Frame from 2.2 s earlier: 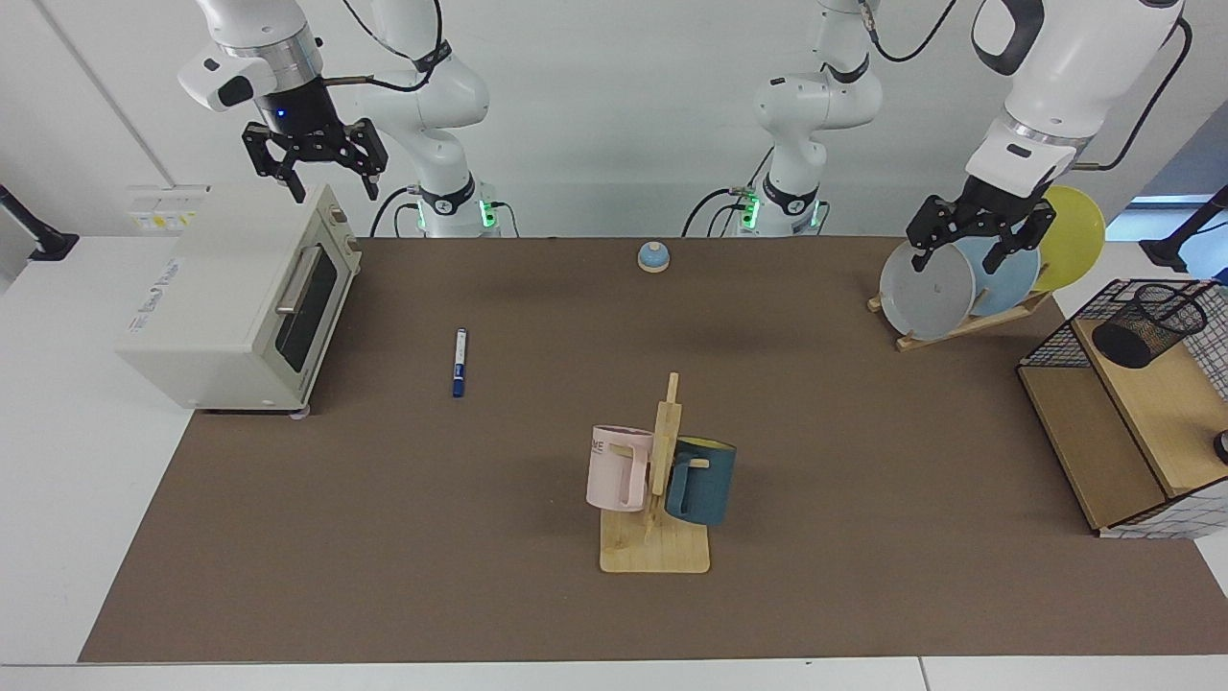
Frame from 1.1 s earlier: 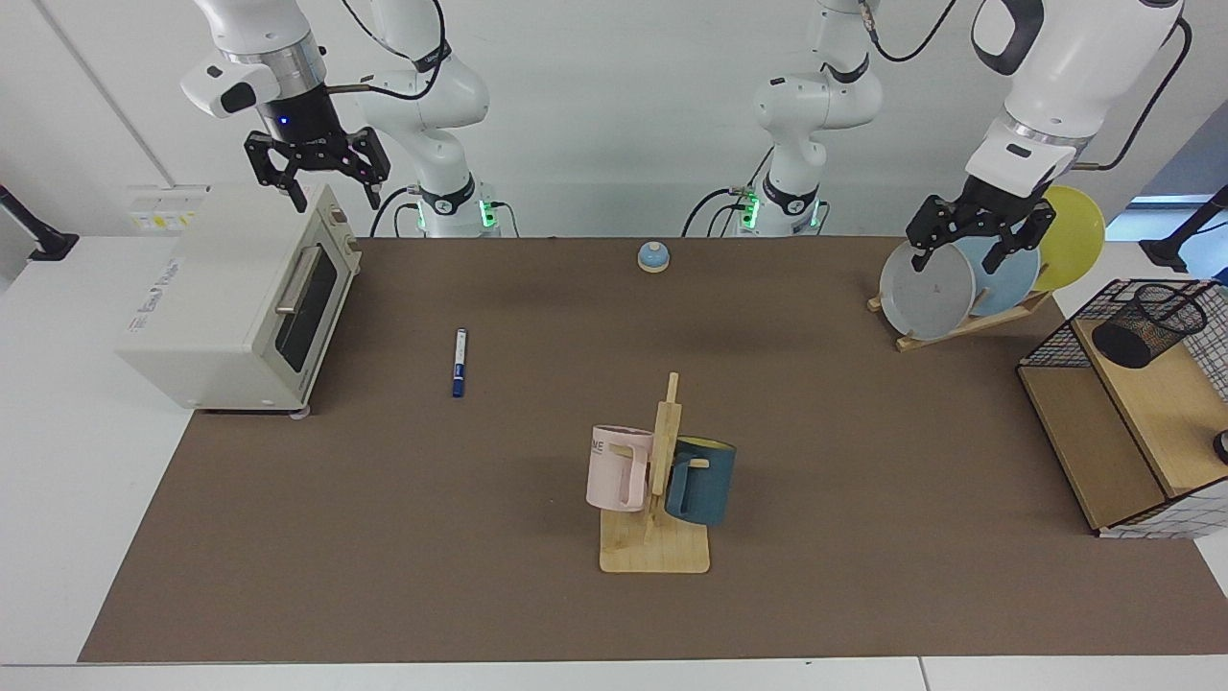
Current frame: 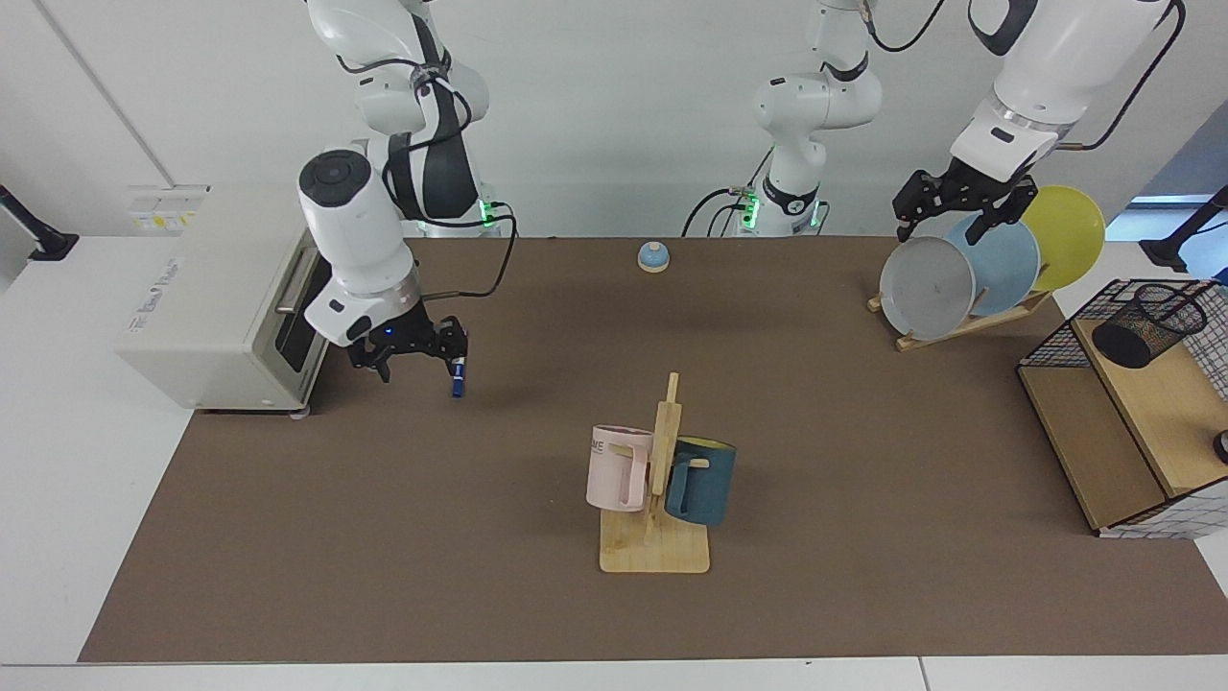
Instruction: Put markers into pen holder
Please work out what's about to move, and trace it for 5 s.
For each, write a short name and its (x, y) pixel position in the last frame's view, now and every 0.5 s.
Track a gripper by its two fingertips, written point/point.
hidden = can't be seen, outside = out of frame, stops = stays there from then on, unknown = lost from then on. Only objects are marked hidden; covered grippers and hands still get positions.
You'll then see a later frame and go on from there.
white marker with blue cap: (459, 363) (459, 363) (459, 363) (458, 363) (457, 363) (456, 363) (471, 350) (543, 307) (634, 281) (706, 263) (731, 260)
robot's left gripper: (877, 247)/(941, 252) (833, 275)/(894, 287) (849, 266)/(906, 296) (849, 265)/(902, 300) (847, 270)/(896, 310) (845, 271)/(892, 311) (841, 271)/(886, 313) (818, 265)/(851, 312) (796, 260)/(813, 307) (772, 221)/(791, 265) (782, 200)/(815, 236)
robot's right gripper: (411, 380)/(467, 374) (424, 375)/(475, 370) (428, 373)/(475, 371) (441, 376)/(465, 376) (449, 377)/(458, 376) (448, 379)/(457, 380) (469, 349)/(477, 352) (582, 300)/(590, 304) (652, 281)/(659, 286) (689, 272)/(694, 278) (722, 272)/(727, 278)

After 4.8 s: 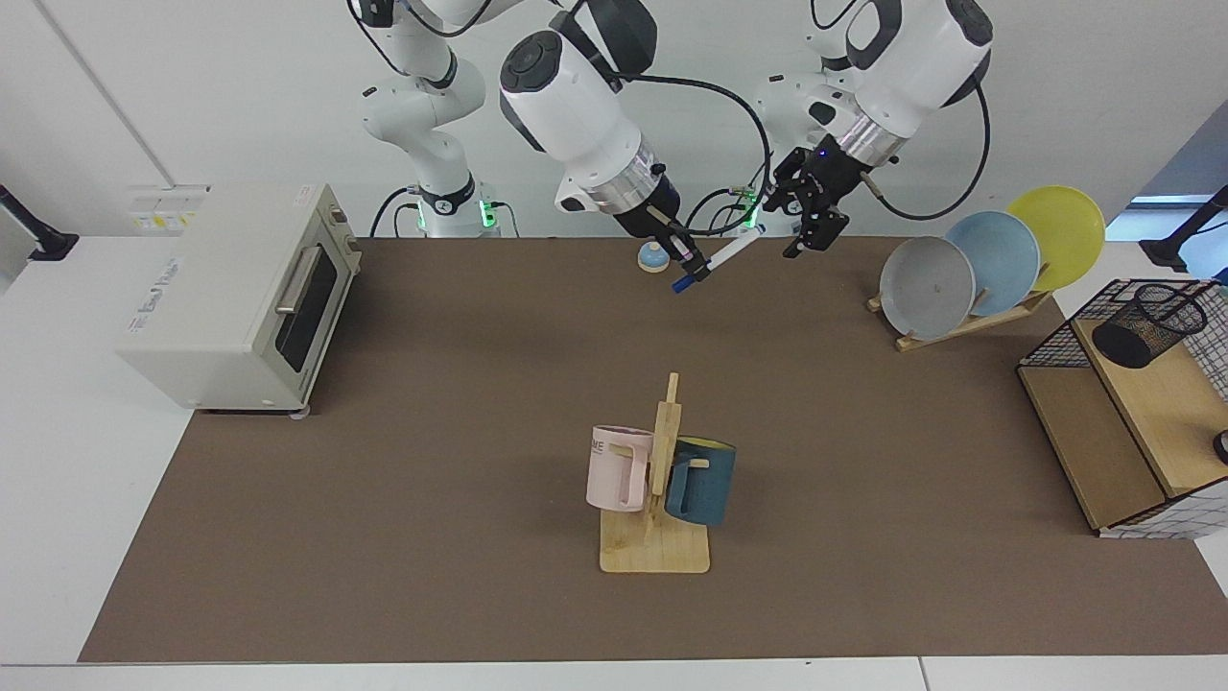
white marker with blue cap: (719, 259) (746, 259) (752, 255) (752, 255) (752, 255) (756, 257) (767, 261) (901, 270) (1026, 274) (1112, 262) (1201, 259)
robot's left gripper: (773, 203)/(801, 242) (779, 202)/(815, 236) (762, 206)/(800, 239) (767, 222)/(790, 241) (774, 232)/(785, 242) (776, 235)/(783, 241) (790, 235)/(797, 241) (905, 239)/(914, 245) (1080, 243)/(1089, 250) (1210, 215)/(1218, 223) outside
robot's right gripper: (718, 270)/(723, 277) (726, 269)/(731, 275) (733, 267)/(737, 273) (732, 267)/(737, 273) (731, 267)/(736, 273) (731, 267)/(736, 274) (714, 254)/(740, 285) (625, 265)/(669, 290) (449, 275)/(507, 283) (369, 266)/(438, 263) (338, 269)/(408, 267)

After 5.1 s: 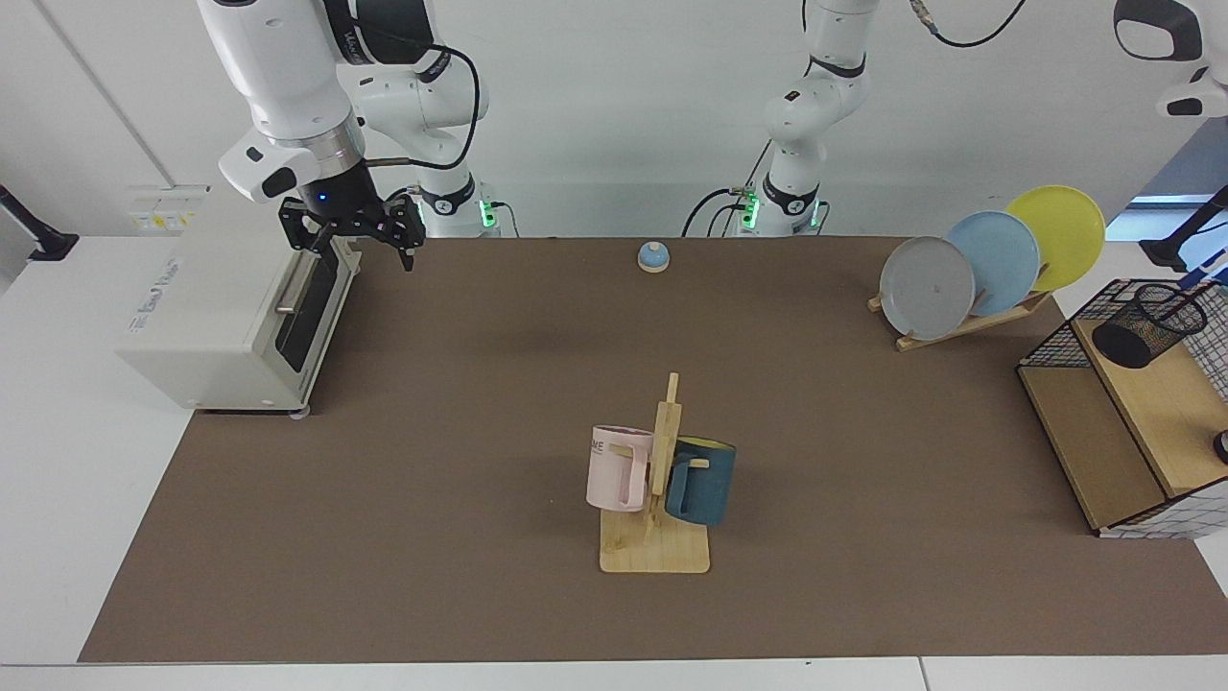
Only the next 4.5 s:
white marker with blue cap: (1220, 259) (1200, 296) (1177, 325) stops
robot's left gripper: outside outside (1171, 243)/(1214, 290) (1021, 263)/(1076, 303) (930, 285)/(999, 300) (898, 294)/(963, 291) (903, 288)/(970, 287) (887, 273)/(953, 271) stops

